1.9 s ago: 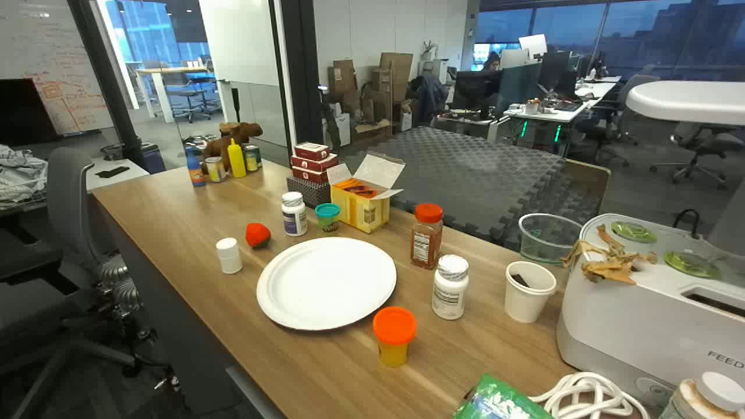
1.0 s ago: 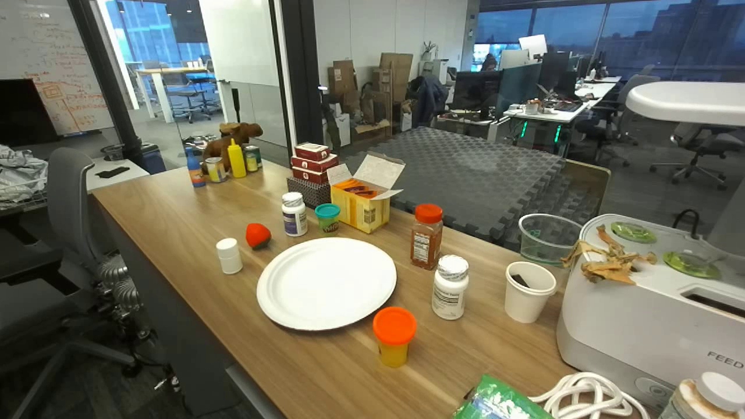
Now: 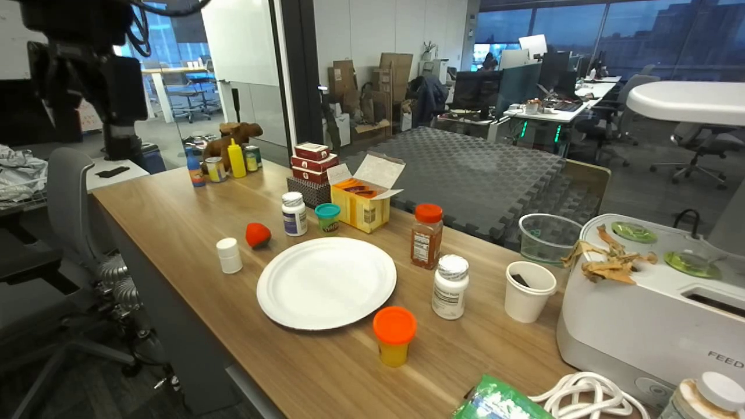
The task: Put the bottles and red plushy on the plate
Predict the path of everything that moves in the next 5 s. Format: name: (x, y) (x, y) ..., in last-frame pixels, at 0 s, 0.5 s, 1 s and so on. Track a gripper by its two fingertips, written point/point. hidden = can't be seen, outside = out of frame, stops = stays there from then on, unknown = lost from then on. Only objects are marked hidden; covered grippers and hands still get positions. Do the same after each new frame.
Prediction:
small plain white bottle: (229, 256) (229, 256) (229, 256) (229, 256) (229, 256) (229, 256) (226, 257) (221, 258) (222, 260) (259, 260) (280, 265)
gripper: (121, 158)/(74, 144) (173, 207)/(133, 191) (203, 224)/(168, 211) (214, 240)/(180, 225) (215, 239)/(181, 224) (221, 251)/(187, 235) (242, 271)/(218, 257) (238, 265)/(226, 259) (222, 269)/(210, 262) (253, 263)/(243, 252) (298, 295)/(289, 282)

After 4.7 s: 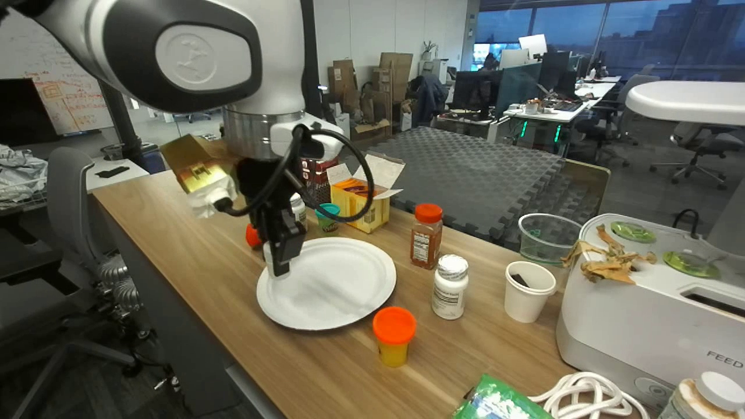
small plain white bottle: (277, 260) (283, 270) (289, 281) (293, 290) stops
gripper: (282, 274)/(272, 261) (299, 302)/(289, 289) (301, 317)/(284, 291) (309, 302)/(287, 270) (315, 255)/(294, 227) (318, 284)/(303, 247) (311, 292)/(296, 253) (358, 305)/(334, 262) (424, 313)/(382, 268) (411, 335)/(367, 288) (407, 353)/(367, 307)

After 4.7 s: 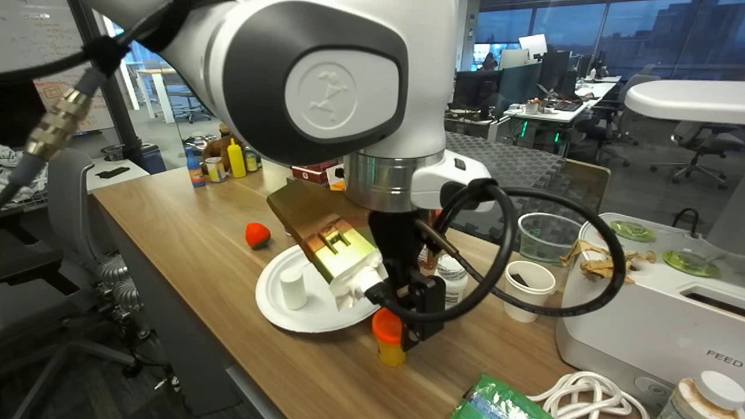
yellow tub with orange lid: (395, 336) (392, 322) (390, 308) (380, 299) (354, 297) (328, 296) (320, 299) stops
gripper: (408, 346)/(365, 299) (404, 351)/(375, 318) (410, 346)/(385, 317) (390, 297)/(367, 276) (361, 293)/(339, 274) (337, 301)/(316, 283) (331, 300)/(306, 281) (339, 300)/(299, 270) (349, 257)/(307, 237) (347, 215)/(303, 208) (339, 217)/(296, 212)

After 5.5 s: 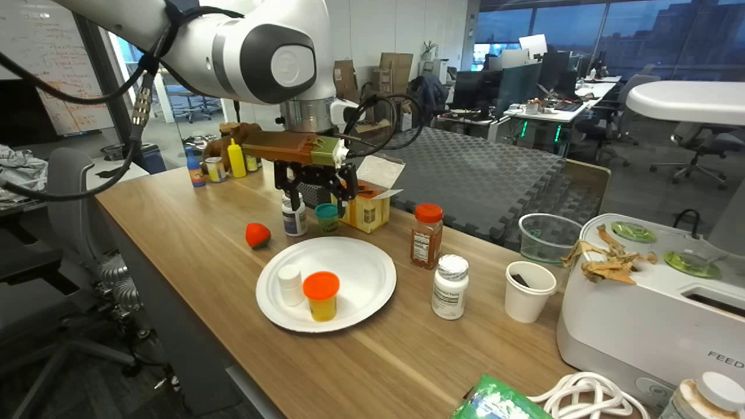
small tub with teal lid: (328, 218) (328, 218) (328, 218) (329, 218) (339, 215) (349, 213) (343, 221) (324, 237) (305, 253) (295, 262) (294, 262)
gripper: (340, 216)/(298, 210) (341, 221)/(300, 214) (345, 222)/(305, 215) (344, 220)/(315, 215) (347, 221)/(325, 217) (366, 211)/(342, 206) (354, 232)/(329, 226) (331, 260)/(306, 253) (316, 264)/(291, 256) (308, 267)/(282, 258) (315, 266)/(270, 251)

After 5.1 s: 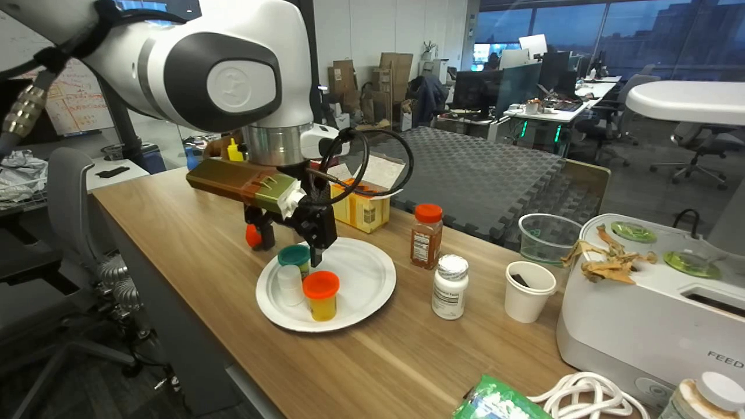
white bottle with purple label: hidden (300, 210) (300, 210) (300, 210) (300, 210) (301, 209) (308, 207) (333, 192) (354, 198) (346, 230) (335, 239)
gripper: (315, 264)/(271, 249) (317, 228)/(273, 222) (304, 199)/(261, 198) (304, 203)/(263, 203) (312, 195)/(272, 195) (308, 202)/(285, 201) (311, 200)/(293, 200) (339, 182)/(321, 182) (359, 190)/(338, 189) (353, 221)/(333, 216) (342, 232)/(323, 226)

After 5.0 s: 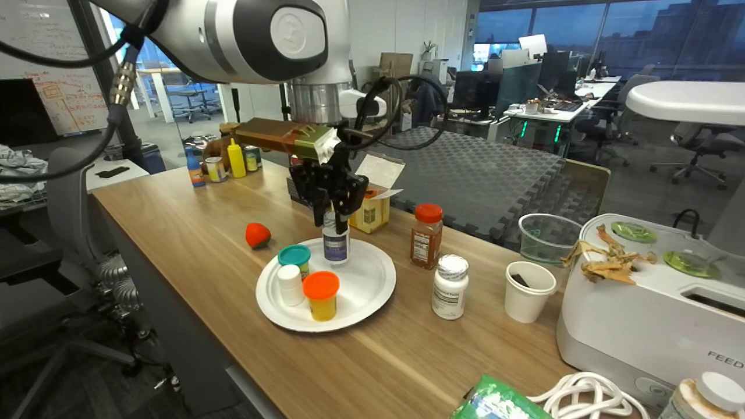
spice bottle with red cap: (426, 236) (426, 236) (426, 236) (426, 236) (426, 236) (426, 236) (426, 236) (426, 236) (430, 235) (424, 233) (405, 232)
gripper: (342, 232)/(323, 226) (337, 241)/(318, 234) (349, 236)/(313, 223) (389, 211)/(344, 202) (440, 193)/(388, 189) (447, 215)/(395, 207) (446, 223)/(398, 214) (437, 228)/(412, 223) (443, 227)/(418, 223) (440, 218)/(416, 213) (415, 212)/(392, 207)

